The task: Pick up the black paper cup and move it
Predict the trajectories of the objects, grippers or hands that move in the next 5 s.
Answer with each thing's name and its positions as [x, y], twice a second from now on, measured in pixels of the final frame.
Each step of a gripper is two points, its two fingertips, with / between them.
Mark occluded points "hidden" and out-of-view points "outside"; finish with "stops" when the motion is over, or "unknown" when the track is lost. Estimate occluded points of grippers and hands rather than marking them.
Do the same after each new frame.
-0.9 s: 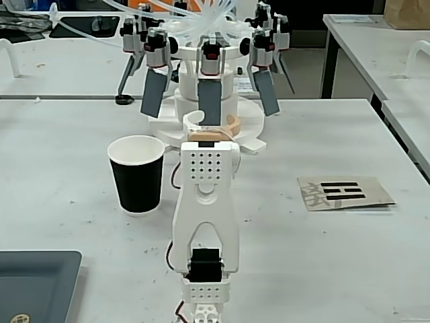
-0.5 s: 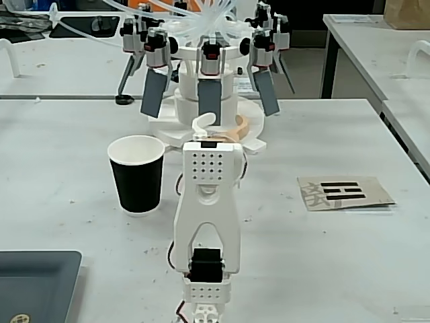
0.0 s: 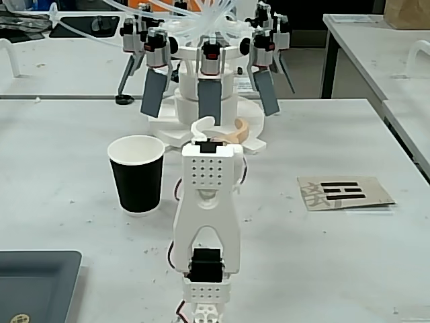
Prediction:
white and tan gripper: [212, 120]/[238, 121] [204, 128]/[238, 131] [196, 136]/[238, 140] [171, 146]/[228, 146] [135, 157]/[210, 148] [105, 165]/[193, 149] [96, 161]/[180, 146] [88, 162]/[168, 145] [84, 165]/[162, 146] [97, 160]/[160, 146] [121, 153]/[160, 146]

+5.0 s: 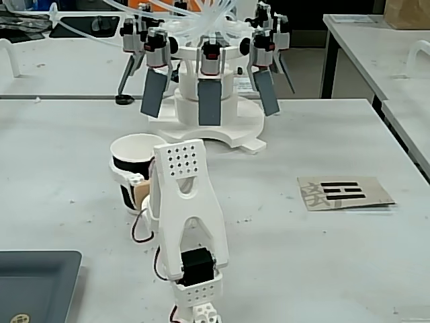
black paper cup: [140, 173] [142, 166] [150, 166] [157, 166] [170, 163] [192, 158] [210, 164] [218, 155] [218, 138] [214, 131] [211, 128]
white and tan gripper: [121, 153]/[160, 146] [130, 150]/[160, 146] [136, 149]/[168, 146] [142, 149]/[176, 145] [154, 146]/[190, 143] [177, 141]/[215, 140] [196, 147]/[232, 149] [205, 138]/[239, 141] [208, 122]/[237, 124] [204, 117]/[232, 119] [200, 115]/[229, 117]

